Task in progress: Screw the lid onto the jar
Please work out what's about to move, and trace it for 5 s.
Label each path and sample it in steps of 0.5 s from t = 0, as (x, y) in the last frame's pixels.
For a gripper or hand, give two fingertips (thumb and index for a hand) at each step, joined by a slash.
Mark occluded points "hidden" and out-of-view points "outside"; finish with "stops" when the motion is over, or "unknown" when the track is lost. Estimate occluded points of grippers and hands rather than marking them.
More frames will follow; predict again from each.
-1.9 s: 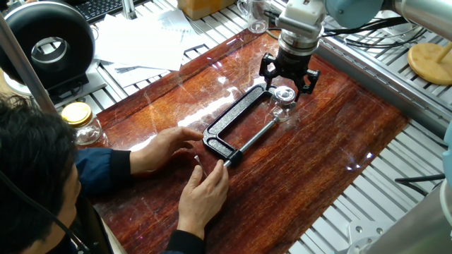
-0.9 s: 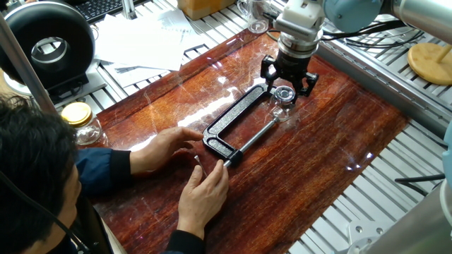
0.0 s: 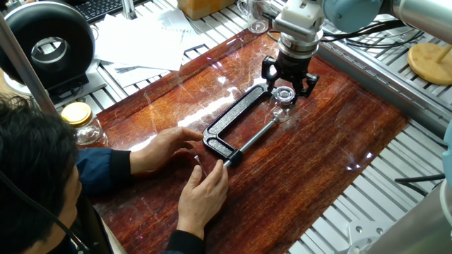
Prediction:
gripper: (293, 102)/(271, 92) (291, 102)/(273, 93) (291, 103)/(275, 94) (291, 104)/(276, 95) (292, 106)/(278, 96) (292, 107)/(281, 98) (291, 109)/(282, 99) (291, 105)/(284, 94) (290, 105)/(282, 88) (287, 104)/(279, 81) (290, 107)/(282, 84)

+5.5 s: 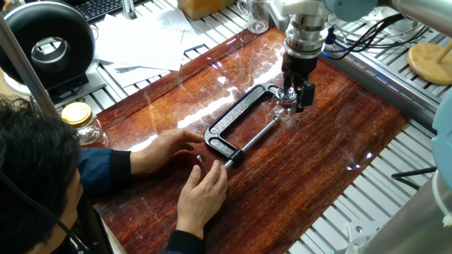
human hand on the left: (193, 148)/(204, 139) (193, 148)/(204, 139) (193, 149)/(204, 140) (194, 149)/(205, 140) (194, 150)/(206, 141) (194, 150)/(206, 143) (192, 151)/(207, 145) (192, 152)/(207, 150) (192, 152)/(207, 156) (191, 152)/(207, 162) (191, 152)/(207, 163)
human hand on the right: (196, 166)/(217, 161) (196, 166)/(216, 161) (197, 166)/(216, 162) (199, 166)/(217, 162) (204, 158)/(222, 151) (222, 114)/(242, 92) (254, 109)/(276, 91) (259, 109)/(281, 92) (259, 110)/(279, 95) (258, 111)/(276, 97) (268, 102)/(285, 92)
gripper: (297, 112)/(286, 90) (298, 108)/(282, 87) (296, 104)/(279, 84) (293, 104)/(277, 85) (290, 102)/(279, 89) (290, 103)/(281, 92) (290, 106)/(284, 96) (291, 108)/(281, 91) (291, 109)/(278, 88) stops

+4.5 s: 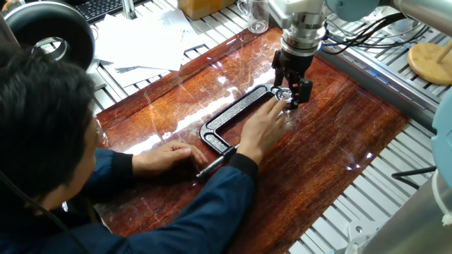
human hand on the left: (191, 152)/(207, 162) (191, 152)/(207, 163) (191, 151)/(206, 163) (190, 148)/(198, 161) (189, 145)/(194, 157) (189, 143)/(193, 154) (186, 139)/(189, 148) (186, 140)/(190, 149) (188, 150)/(196, 158) (187, 160)/(204, 160) (185, 168)/(209, 159)
human hand on the right: (258, 111)/(276, 97) (268, 102)/(285, 92) (263, 106)/(279, 97) (219, 143)/(236, 132) (208, 150)/(226, 138) (207, 149)/(224, 137) (203, 148)/(220, 135) (203, 149)/(219, 137) (206, 151)/(221, 139) (209, 154)/(226, 141) (211, 156)/(228, 142)
gripper: (291, 109)/(277, 88) (292, 108)/(278, 89) (294, 105)/(281, 87) (297, 100)/(285, 85) (288, 87)/(287, 87) (282, 82)/(282, 82) (291, 85)/(272, 71) (297, 97)/(272, 84) (295, 101)/(270, 88) stops

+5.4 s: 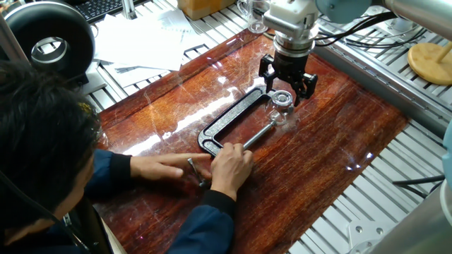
human hand on the left: (182, 173)/(211, 156) (181, 182)/(211, 161) (180, 188)/(210, 164) (179, 190)/(210, 164) (176, 192)/(211, 165) stops
gripper: (295, 105)/(270, 92) (295, 106)/(270, 93) (295, 107)/(272, 95) (294, 108)/(273, 96) (293, 108)/(274, 97) (293, 108)/(274, 98) (292, 108)/(275, 99) (291, 109)/(276, 99) stops

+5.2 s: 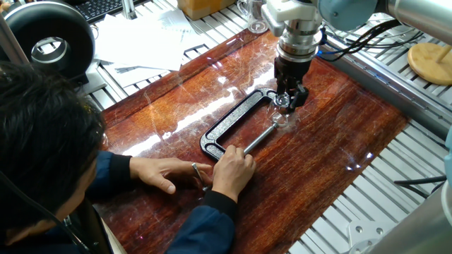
black C-clamp: (236, 131) (236, 131) (236, 131) (236, 131) (236, 131) (236, 131) (233, 129) (230, 127) (227, 125) stops
human hand on the left: (174, 190)/(213, 167) (174, 190)/(213, 167) (174, 190)/(213, 167) (175, 190)/(213, 167) (175, 190)/(213, 167) (189, 179)/(206, 174) (191, 172)/(201, 171) (191, 161)/(196, 165) (189, 150)/(192, 156) (189, 146)/(190, 148) (190, 143)/(188, 141)
human hand on the right: (215, 162)/(231, 146) (215, 162)/(231, 146) (215, 162)/(231, 146) (215, 162)/(231, 146) (215, 162)/(231, 146) (215, 162)/(230, 145) (210, 159)/(225, 144) (205, 156)/(219, 141) (200, 153)/(214, 139) (196, 151)/(211, 138) (195, 150)/(210, 138)
gripper: (289, 111)/(280, 95) (283, 112)/(280, 90) (280, 112)/(279, 89) (278, 112)/(277, 89) (276, 110)/(275, 87) (274, 108)/(273, 85) (272, 108)/(271, 85) (271, 112)/(270, 90) (274, 114)/(272, 92) (275, 117)/(272, 94) (276, 118)/(274, 96)

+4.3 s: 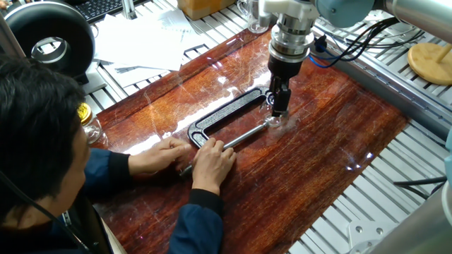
human hand on the left: (189, 147)/(191, 150) (189, 144)/(189, 144) (190, 142)/(186, 138) stops
human hand on the right: (197, 152)/(212, 138) (195, 151)/(211, 138) (194, 150)/(210, 138) (193, 150)/(209, 138) (193, 149)/(208, 138) (194, 149)/(208, 138) (197, 147)/(222, 139) (198, 146)/(233, 140) (198, 146)/(237, 141) stops
gripper: (274, 115)/(272, 93) (275, 117)/(273, 95) (277, 118)/(274, 96) (277, 119)/(274, 96) (276, 118)/(272, 96) (272, 118)/(267, 97) (267, 119)/(263, 98) stops

